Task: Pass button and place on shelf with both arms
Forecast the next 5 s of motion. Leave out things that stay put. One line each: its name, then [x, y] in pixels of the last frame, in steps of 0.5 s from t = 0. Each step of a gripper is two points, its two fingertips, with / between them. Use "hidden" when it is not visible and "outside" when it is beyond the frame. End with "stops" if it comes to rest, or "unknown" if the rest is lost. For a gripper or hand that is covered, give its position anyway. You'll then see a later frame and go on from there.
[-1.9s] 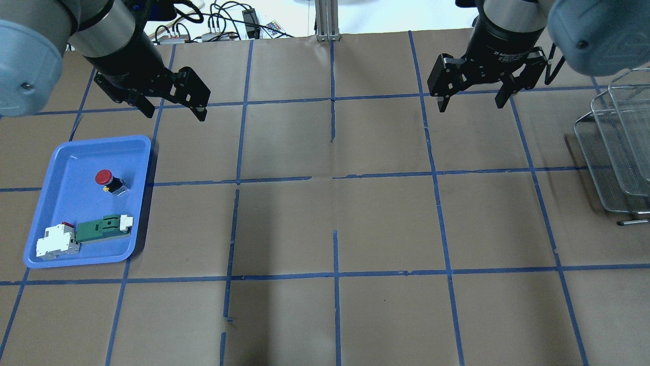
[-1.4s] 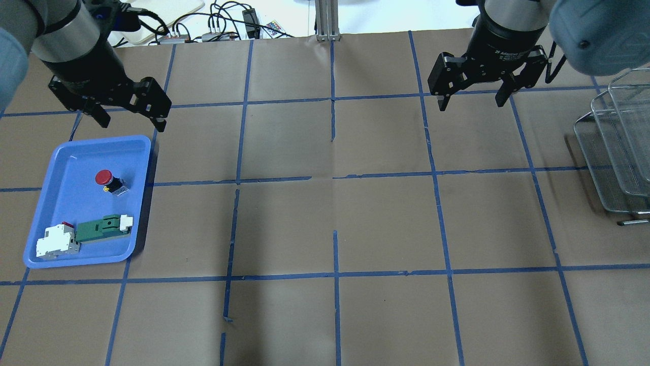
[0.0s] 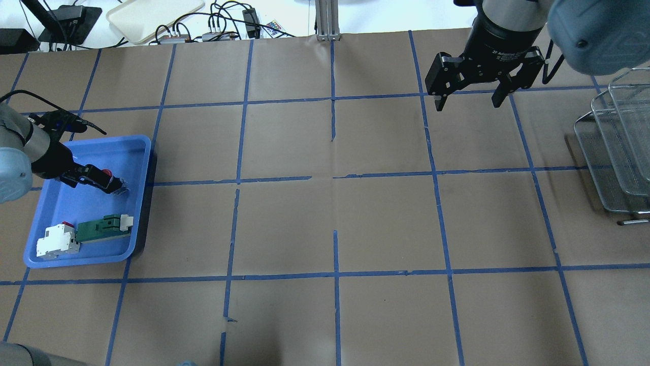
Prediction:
red push button: [110, 183] [110, 183] [110, 183] [109, 177] [147, 159] [204, 137] [262, 116] [317, 105] [348, 101] [363, 95] [375, 89]
robot's left gripper: [77, 184]/[110, 189] [89, 182]/[118, 186] [96, 179]/[119, 183] [99, 176]/[113, 178] [112, 165]/[125, 165] [178, 140]/[187, 133] [258, 117]/[263, 107] [312, 110]/[316, 97] [340, 106]/[345, 90] [357, 99]/[363, 81] [371, 96]/[379, 78]
robot's right gripper: [441, 108]/[493, 104] [440, 107]/[493, 104] [440, 108]/[493, 104] [440, 113]/[492, 110] [440, 114]/[492, 110] [427, 102]/[477, 99] [433, 96]/[471, 79] [422, 98]/[443, 75] [417, 105]/[421, 67] [406, 102]/[406, 60] [395, 107]/[395, 65]

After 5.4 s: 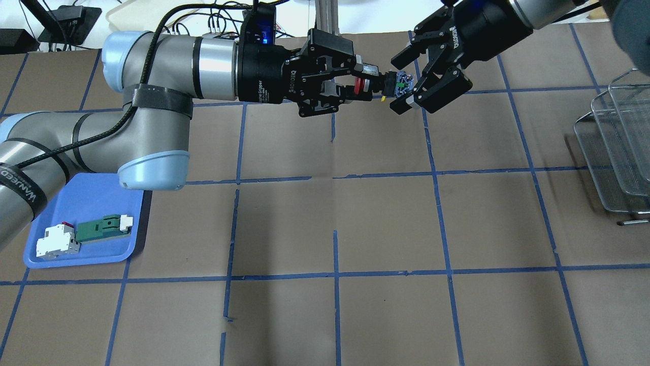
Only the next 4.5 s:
red push button: [383, 84] [384, 79] [390, 74] [468, 74] [566, 79] [628, 94] [642, 110] [646, 117] stops
robot's left gripper: [373, 93]/[381, 74] [373, 94]/[381, 74] [350, 97]/[368, 52] [310, 83]/[337, 40] [247, 93]/[290, 67] [198, 125]/[245, 115] [173, 133]/[221, 127] [161, 127]/[209, 125] [156, 125]/[203, 124] [153, 122]/[201, 121]
robot's right gripper: [393, 109]/[394, 68] [387, 101]/[388, 79] [387, 98]/[388, 82] [424, 95]/[424, 79] [580, 91]/[582, 77] outside outside outside outside [533, 107]/[573, 83]

